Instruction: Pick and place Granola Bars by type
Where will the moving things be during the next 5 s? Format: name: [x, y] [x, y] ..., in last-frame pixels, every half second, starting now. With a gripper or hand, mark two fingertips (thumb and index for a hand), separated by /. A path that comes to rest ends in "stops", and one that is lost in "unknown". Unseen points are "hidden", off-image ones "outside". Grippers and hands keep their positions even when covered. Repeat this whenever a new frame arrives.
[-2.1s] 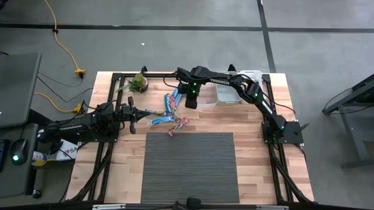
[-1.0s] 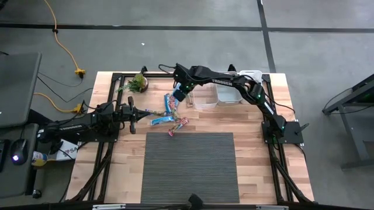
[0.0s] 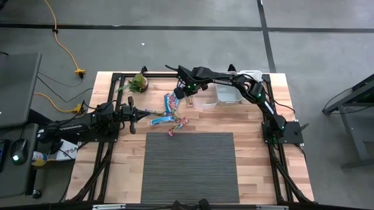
robot's right gripper: [187, 94]/[187, 94] [187, 94]/[187, 94] [188, 93]/[188, 93] [189, 94]/[189, 94] [189, 95]/[189, 95] [185, 99]/[185, 99] [183, 102]/[183, 102] [176, 101]/[176, 101] [178, 105]/[178, 105] [182, 102]/[182, 102] [181, 106]/[181, 106]

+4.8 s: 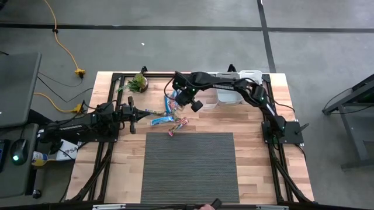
operator's hand: [200, 209]/[206, 206] outside [194, 208]/[202, 208] [193, 208]/[201, 207] [193, 207]/[203, 206] [197, 205]/[206, 206] stops
robot's right gripper: [183, 102]/[183, 102] [182, 106]/[181, 106] [185, 106]/[180, 101] [187, 105]/[183, 100] [188, 104]/[185, 97] [190, 104]/[187, 98] [191, 104]/[189, 98] stops

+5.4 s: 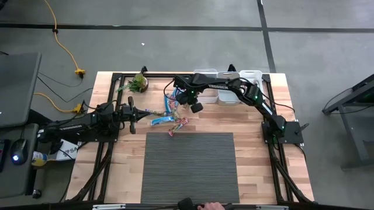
robot's right gripper: [191, 101]/[190, 100] [190, 98]/[190, 98] [186, 99]/[186, 99] [183, 103]/[183, 103] [183, 101]/[183, 101] [182, 96]/[182, 96] [183, 84]/[183, 84] [186, 69]/[186, 69] [190, 55]/[190, 55] [220, 34]/[220, 34] [249, 36]/[249, 36]

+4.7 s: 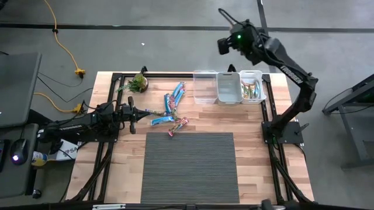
tan granola bar: hidden hidden [253, 74] [251, 90] stops
robot's right gripper: [234, 35]/[234, 35] [255, 39]/[255, 39] [250, 70]/[250, 70] [248, 85]/[248, 85] [249, 86]/[249, 86] [249, 86]/[249, 86] [245, 85]/[250, 85] [243, 83]/[250, 84] [242, 83]/[250, 83] [246, 76]/[254, 76] [228, 55]/[234, 54]

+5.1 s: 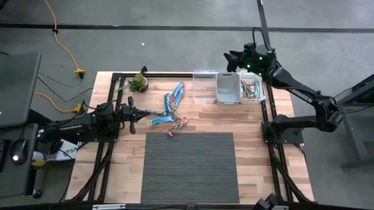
pink granola bar: [178, 127] [178, 127] [178, 127] [178, 127] [178, 127] [178, 126] [178, 126] [178, 126] [176, 126] [173, 126] [167, 129]
robot's right gripper: [224, 53]/[229, 51] [211, 52]/[215, 46] [193, 68]/[195, 60] [184, 104]/[182, 95] [181, 124]/[178, 117] [180, 126]/[177, 119] [182, 129]/[178, 123] [184, 129]/[180, 123] [184, 130]/[182, 126] [182, 129]/[181, 127] [173, 130]/[172, 128]

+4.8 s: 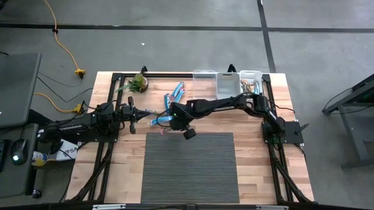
pink granola bar: [171, 127] [161, 127] [155, 116] [165, 85] [192, 59] [208, 49] [214, 63] [221, 77] [227, 89] [228, 90] [229, 91]
robot's right gripper: [176, 128]/[175, 126] [168, 131]/[167, 129] [160, 118]/[159, 115] [169, 93]/[169, 89] [193, 70]/[193, 66] [211, 47]/[213, 44] [239, 36]/[242, 34] [229, 66]/[231, 66] [226, 88]/[228, 87] [226, 91]/[228, 90] [225, 92]/[228, 91]

